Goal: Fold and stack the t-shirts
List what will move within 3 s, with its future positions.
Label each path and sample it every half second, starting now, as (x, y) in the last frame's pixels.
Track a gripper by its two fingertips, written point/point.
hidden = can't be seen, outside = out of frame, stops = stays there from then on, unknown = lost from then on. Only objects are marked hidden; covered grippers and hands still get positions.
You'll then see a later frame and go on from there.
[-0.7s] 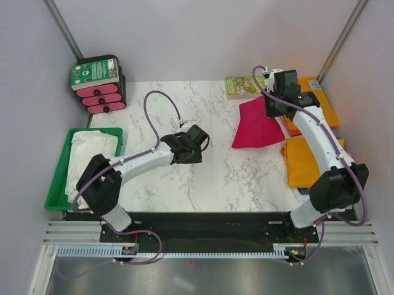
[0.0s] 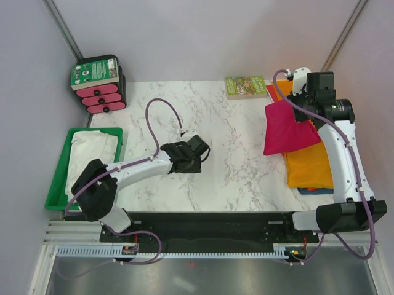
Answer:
folded magenta t-shirt: (288, 128) (297, 140) (306, 148) (311, 151) (310, 154) stops
robot's left gripper: (189, 169)/(197, 168) (192, 171)/(200, 171) (191, 174)/(199, 174) (190, 177)/(198, 177) (191, 180)/(199, 180) (194, 184)/(201, 184) (195, 185)/(203, 186)
robot's right gripper: (298, 113)/(298, 113) (309, 124)/(309, 124) (320, 134)/(320, 134) (340, 144)/(340, 144) (341, 155)/(341, 155) (337, 148)/(361, 151) (320, 147)/(320, 147)

